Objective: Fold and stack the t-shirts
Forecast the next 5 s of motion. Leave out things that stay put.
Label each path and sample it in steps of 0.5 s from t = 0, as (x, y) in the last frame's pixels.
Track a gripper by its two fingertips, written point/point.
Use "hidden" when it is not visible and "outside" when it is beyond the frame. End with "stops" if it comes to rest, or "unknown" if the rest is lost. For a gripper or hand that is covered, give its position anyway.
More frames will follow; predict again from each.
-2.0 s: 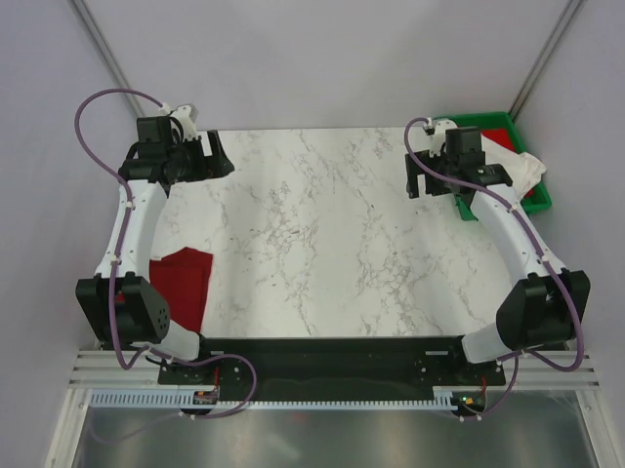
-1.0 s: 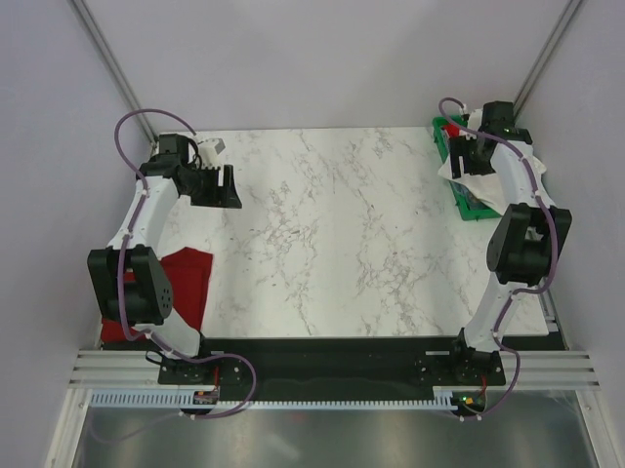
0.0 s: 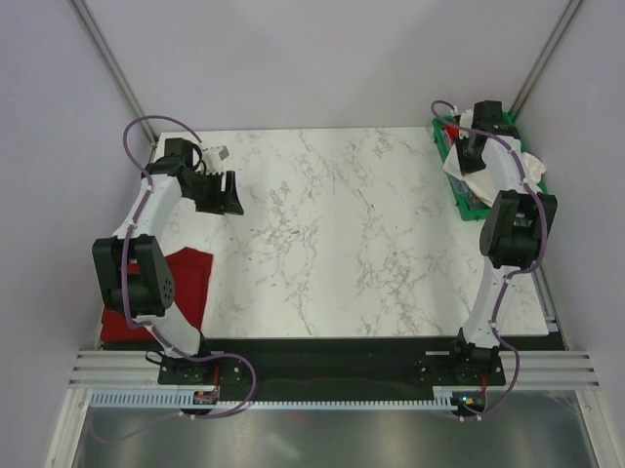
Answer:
white t-shirt with robot arm print: (496, 172) (475, 175) (402, 203) (360, 211) (356, 208) stops
robot's left gripper: (225, 212)/(243, 212) (223, 201)/(241, 202) (214, 193)/(231, 194) (210, 196)/(233, 198) (210, 186)/(228, 189) (213, 189)/(231, 193) (215, 197)/(232, 201) (214, 203)/(232, 207) (215, 209)/(232, 213) (214, 203)/(232, 207) (216, 210)/(236, 214)
robot's right gripper: (464, 173)/(464, 173) (481, 126)/(481, 126) (387, 158)/(387, 158) (342, 188)/(348, 176) (361, 229)/(360, 219) (343, 246)/(340, 235) (341, 243)/(341, 243) (341, 248)/(339, 238) (337, 234)/(337, 234) (334, 182)/(335, 174) (334, 229)/(334, 218)

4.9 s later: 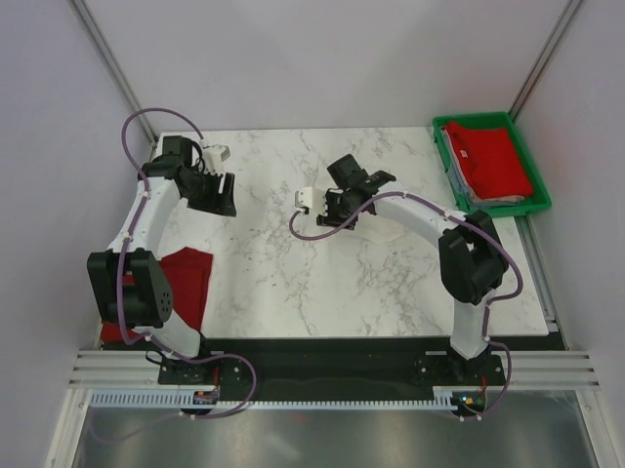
white t-shirt with robot arm print: (357, 206) (356, 207) (356, 207) (355, 206) (325, 214) (310, 223) (311, 224) (305, 211) (311, 206) (314, 214) (314, 215)
robot's left gripper: (216, 210)/(236, 214) (217, 214)/(236, 218) (217, 216)/(236, 219) (219, 215)/(237, 218) (217, 186)/(235, 190) (254, 216)/(266, 224) (267, 242)/(273, 246) (266, 228)/(266, 228) (248, 204)/(248, 204) (253, 179)/(263, 191) (260, 184)/(275, 197)
robot's right gripper: (335, 228)/(335, 217) (323, 243)/(321, 232) (323, 245)/(322, 235) (322, 228)/(322, 228) (304, 105)/(304, 105) (360, 149)/(360, 149) (359, 162)/(359, 162) (361, 160)/(361, 160) (387, 163)/(387, 163) (368, 158)/(368, 158) (368, 167)/(368, 167)

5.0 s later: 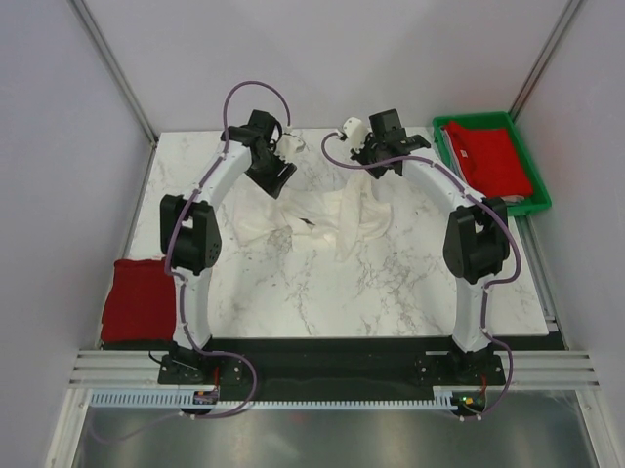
white t-shirt with robot arm print: (314, 215) (314, 215) (314, 215) (315, 214) (319, 208) (318, 208) (319, 227) (321, 229) stops
robot's left gripper: (264, 185)/(277, 197) (271, 198)/(279, 204) (279, 195)/(288, 202) (281, 203)/(281, 204) (274, 189)/(274, 189) (228, 188)/(228, 188) (234, 229)/(234, 229) (236, 197)/(237, 198) (231, 219)/(232, 219) stops
robot's right gripper: (368, 169)/(368, 169) (369, 172)/(369, 172) (369, 172)/(369, 172) (369, 173)/(369, 173) (368, 159)/(368, 159) (385, 131)/(385, 131) (383, 160)/(383, 160) (396, 165)/(404, 149) (343, 240)/(332, 226) (347, 263)/(334, 253) (350, 266)/(341, 260)

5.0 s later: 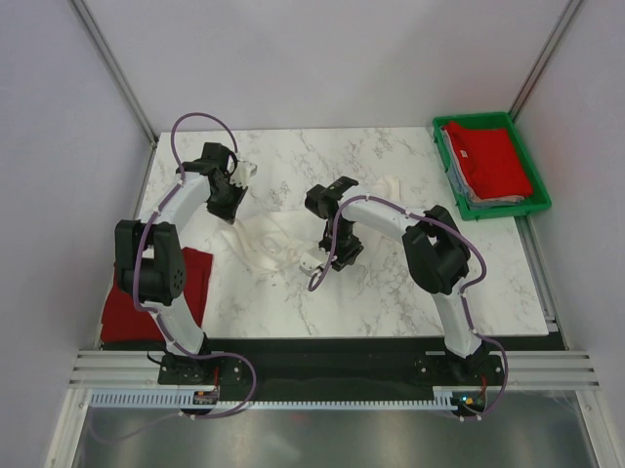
white t-shirt with robot arm print: (320, 232) (320, 232) (320, 230) (324, 227) (324, 227) (324, 227) (324, 227) (324, 227) (325, 227) (325, 226) (317, 209)
robot's left gripper: (233, 222)/(233, 222) (234, 222)/(234, 222) (234, 221)/(236, 222) (241, 194)/(254, 203) (266, 222)/(273, 229) (274, 237)/(281, 246) (269, 240)/(277, 249) (273, 242)/(280, 252) (272, 247)/(276, 252) (279, 236)/(279, 236) (238, 164)/(238, 164)
robot's right gripper: (350, 266)/(341, 260) (350, 267)/(346, 264) (336, 241)/(336, 241) (355, 179)/(355, 179) (355, 181)/(355, 181) (358, 179)/(358, 179) (358, 180)/(358, 180) (359, 182)/(359, 182) (361, 182)/(361, 182) (364, 175)/(364, 175) (401, 113)/(401, 113)

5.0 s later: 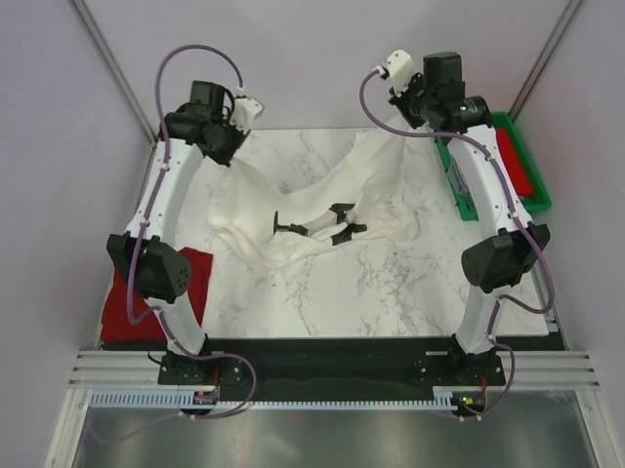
white t-shirt with robot arm print: (316, 208) (337, 169) (354, 190) (352, 232) (323, 285) (330, 278) (330, 248) (330, 237) stops
robot's left gripper: (232, 159)/(232, 159) (178, 134)/(178, 134) (120, 150)/(120, 150) (104, 128)/(104, 128) (210, 169)/(210, 169) (235, 188)/(235, 188) (228, 160)/(228, 160) (227, 147)/(227, 147) (227, 164)/(227, 164) (222, 157)/(222, 157) (218, 168)/(218, 168)
robot's right gripper: (404, 109)/(404, 109) (492, 51)/(492, 51) (589, 77)/(589, 77) outside (427, 127)/(427, 127) (398, 135)/(398, 135) (398, 111)/(398, 111) (402, 103)/(402, 103) (410, 121)/(410, 121) (416, 130)/(416, 130) (426, 145)/(426, 145)

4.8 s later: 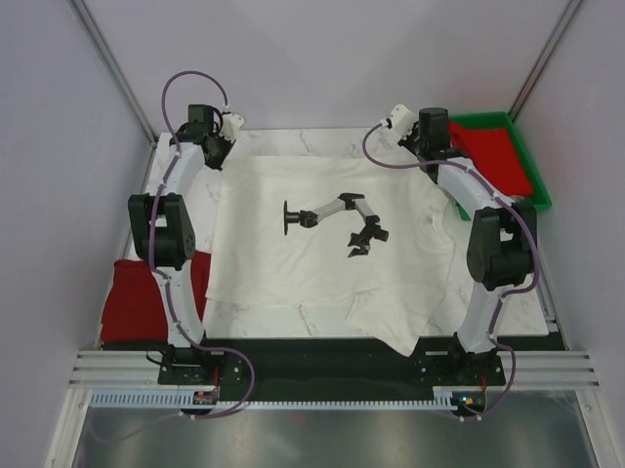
white t-shirt with robot arm print: (330, 239) (330, 245) (330, 252) stops
robot's left gripper: (219, 163)/(219, 163) (218, 175)/(218, 175) (218, 190)/(218, 190) (219, 207)/(219, 207) (212, 208)/(212, 208) (206, 212)/(211, 215) (224, 192)/(224, 192) (231, 217)/(231, 217) (231, 221)/(231, 221) (229, 225)/(229, 225) (230, 206)/(230, 206)
robot's right gripper: (425, 141)/(425, 141) (429, 167)/(429, 167) (429, 192)/(429, 192) (427, 216)/(427, 216) (426, 227)/(426, 227) (422, 244)/(428, 238) (390, 221)/(395, 215) (381, 218)/(385, 213) (380, 222)/(380, 222) (375, 240)/(376, 238) (395, 209)/(400, 203)

